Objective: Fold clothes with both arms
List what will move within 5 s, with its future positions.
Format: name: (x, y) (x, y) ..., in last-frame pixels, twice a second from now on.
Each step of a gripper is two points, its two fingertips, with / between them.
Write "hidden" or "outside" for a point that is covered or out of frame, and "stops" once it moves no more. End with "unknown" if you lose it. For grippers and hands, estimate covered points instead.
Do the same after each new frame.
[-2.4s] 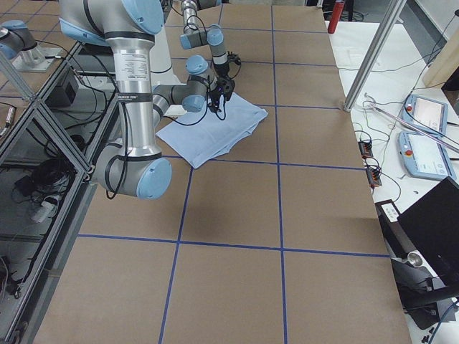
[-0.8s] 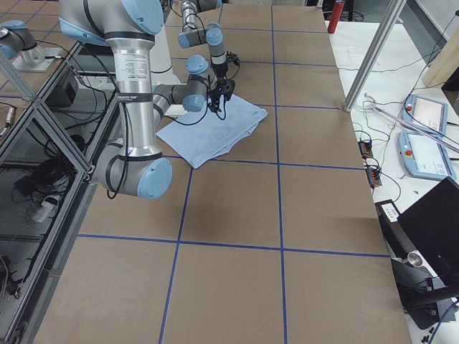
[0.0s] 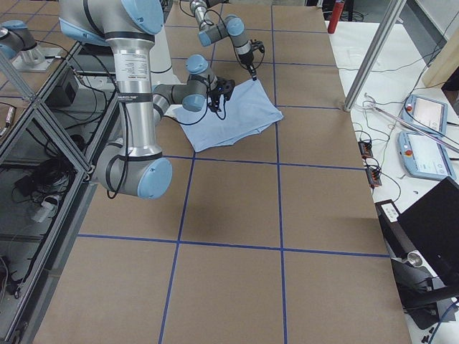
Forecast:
light blue shirt: (229, 116) (241, 113) (252, 110) (264, 107) stops
robot's left gripper: (254, 80)/(254, 81) (280, 79)/(280, 79) (300, 83)/(300, 83) (307, 85)/(307, 85) (312, 72)/(312, 80) (303, 67)/(301, 76) (292, 56)/(289, 64) stops
robot's right gripper: (226, 95)/(220, 111) (227, 94)/(221, 110) (228, 94)/(222, 110) (230, 94)/(224, 110) (234, 96)/(228, 111) (237, 102)/(233, 115) (233, 110)/(232, 121) (222, 111)/(222, 122) (219, 113)/(220, 123) stops

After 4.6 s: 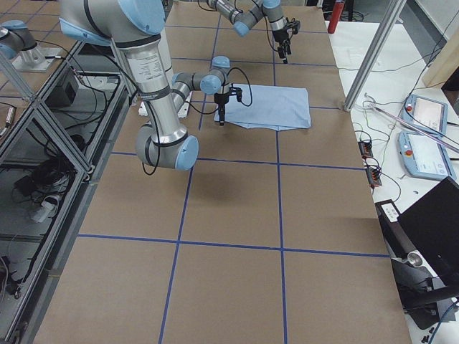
robot's right gripper: (221, 115)/(222, 125) (221, 115)/(221, 125) (224, 118)/(224, 128) (229, 125)/(229, 135) (235, 115)/(235, 125) (240, 111)/(239, 121) (237, 115)/(236, 125) (235, 117)/(235, 127) (236, 121)/(235, 131) (235, 124)/(234, 134) (239, 120)/(237, 131)

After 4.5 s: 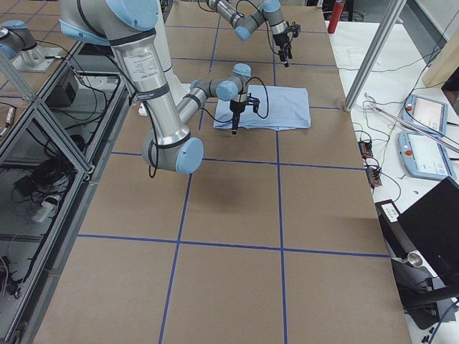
robot's right gripper: (235, 124)/(234, 134) (239, 121)/(237, 131) (247, 110)/(246, 122) (259, 115)/(259, 126) (267, 118)/(267, 129) (270, 122)/(271, 133) (270, 123)/(271, 134) (270, 124)/(270, 134) (269, 124)/(269, 135) (270, 125)/(269, 135) (271, 127)/(271, 138)

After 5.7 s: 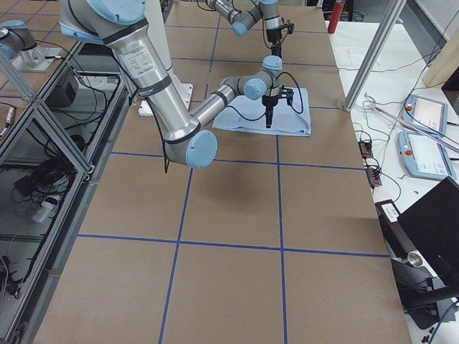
robot's left gripper: (280, 61)/(278, 66) (267, 65)/(267, 69) (243, 75)/(244, 81) (232, 79)/(235, 87) (230, 79)/(232, 87) (224, 80)/(227, 89) stops
robot's right gripper: (269, 116)/(269, 128) (259, 106)/(258, 119) (246, 103)/(244, 117) (240, 103)/(236, 116) stops

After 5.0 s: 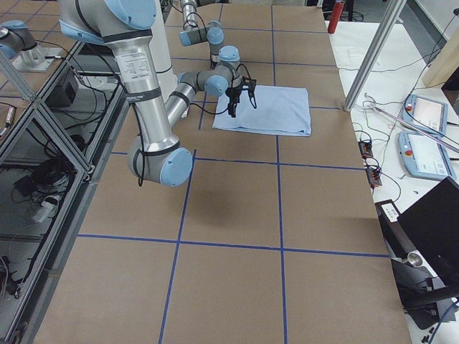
robot's right gripper: (237, 104)/(234, 117) (237, 104)/(234, 117) (238, 104)/(234, 117) (237, 103)/(234, 117) (226, 102)/(220, 115) (220, 111)/(211, 121) (222, 114)/(211, 123) (223, 113)/(212, 123) (222, 115)/(212, 124) (220, 118)/(213, 124) (218, 120)/(217, 120)

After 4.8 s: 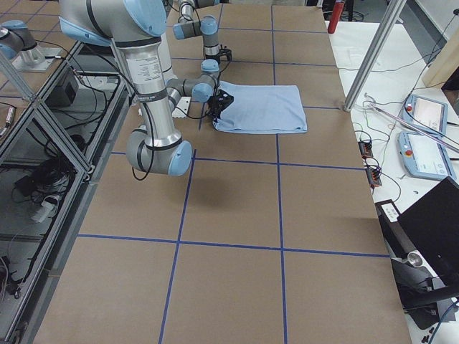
light blue shirt: (259, 108) (259, 108) (252, 106) (244, 104) (241, 103) (247, 104) (252, 105) (258, 106) (264, 108) stops
robot's left gripper: (216, 86)/(216, 86) (216, 86)/(216, 86) (212, 84)/(213, 85) (200, 74)/(200, 75) (205, 73)/(205, 74) (235, 76)/(235, 76) (254, 78)/(254, 79) (259, 79)/(260, 80) (283, 79)/(284, 80) (293, 67)/(297, 73) (295, 59)/(297, 65)
robot's right gripper: (218, 120)/(216, 122) (219, 119)/(218, 119) (217, 113)/(217, 114) (202, 106)/(202, 106) (208, 104)/(207, 104) (235, 106)/(234, 107) (253, 106)/(252, 106) (261, 107)/(260, 107) (278, 112)/(278, 112) (295, 110)/(286, 120) (288, 111)/(281, 122)

